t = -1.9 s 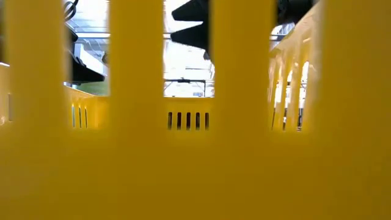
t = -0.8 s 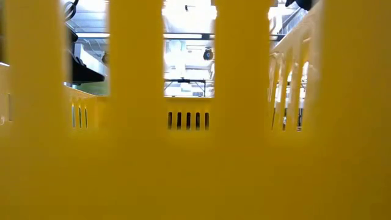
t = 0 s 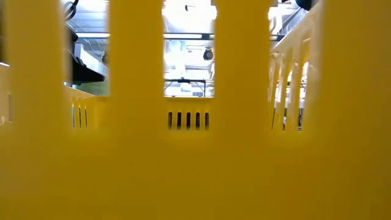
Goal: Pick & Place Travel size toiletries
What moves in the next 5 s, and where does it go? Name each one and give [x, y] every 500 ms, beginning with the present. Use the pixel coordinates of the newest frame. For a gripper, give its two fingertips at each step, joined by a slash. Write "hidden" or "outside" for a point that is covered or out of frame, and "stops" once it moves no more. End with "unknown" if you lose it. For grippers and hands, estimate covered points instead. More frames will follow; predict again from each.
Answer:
right gripper: outside outside outside [235, 40]/[263, 49] [235, 69]/[265, 76] [235, 98]/[266, 104] [235, 110]/[264, 114] [235, 118]/[261, 121] [236, 121]/[260, 124] [239, 122]/[259, 125] [241, 122]/[257, 124]

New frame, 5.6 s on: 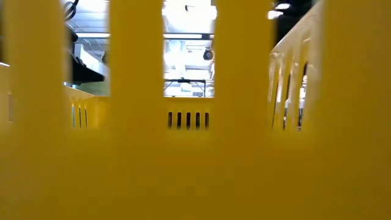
dark blue toiletry pack: hidden hidden hidden hidden hidden hidden hidden hidden [214, 66] [199, 16] hidden
right gripper: [244, 121]/[254, 123] [244, 121]/[254, 123] [245, 122]/[254, 124] [246, 123]/[255, 124] [247, 123]/[255, 125] [245, 119]/[253, 121] [243, 114]/[251, 117] [241, 110]/[249, 112] [222, 73]/[228, 78] [206, 23]/[210, 26] outside

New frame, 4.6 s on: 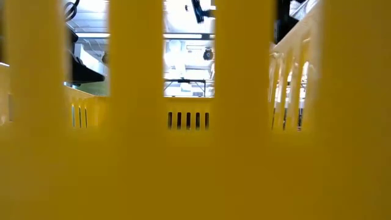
dark blue toiletry pack: [195, 5] hidden hidden [164, 17] [162, 31] [156, 84] hidden hidden hidden hidden hidden
right gripper: [202, 12]/[206, 15] outside outside [186, 5]/[195, 17] [185, 18]/[193, 31] [186, 58]/[197, 79] [178, 25]/[197, 68] [174, 5]/[197, 61] outside outside outside

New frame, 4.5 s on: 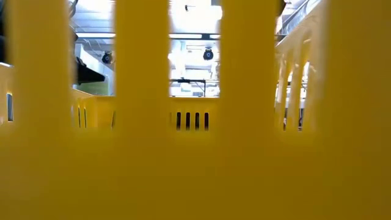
left gripper: [104, 78]/[103, 79] [104, 78]/[103, 79] [104, 78]/[103, 79] [104, 78]/[103, 79] [104, 78]/[103, 79] [104, 78]/[103, 79] [104, 78]/[103, 79] [105, 78]/[103, 79] [109, 64]/[108, 66] [113, 62]/[108, 65] [116, 60]/[109, 63]

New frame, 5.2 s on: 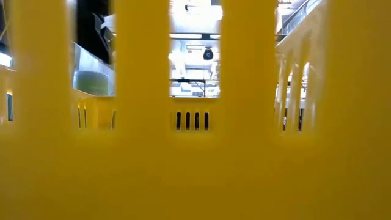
left gripper: [117, 60]/[109, 63] [122, 79]/[106, 84] [125, 91]/[105, 95] [129, 102]/[104, 106] [133, 113]/[106, 117] [136, 121]/[113, 123] [137, 123]/[117, 126] [136, 124]/[120, 126] [134, 124]/[122, 126] stops

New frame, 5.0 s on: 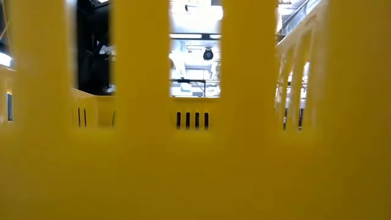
small black toiletry bottle: hidden hidden hidden [169, 64] [171, 84] [174, 97] hidden hidden hidden hidden hidden
left gripper: [133, 123]/[124, 125] [136, 111]/[126, 114] [141, 91]/[132, 94] [156, 70]/[147, 75] [171, 81]/[161, 86] [176, 95]/[166, 99] [181, 95]/[160, 101] [186, 93]/[155, 100] [165, 78]/[137, 84] [134, 94]/[109, 98] [92, 84]/[71, 88]

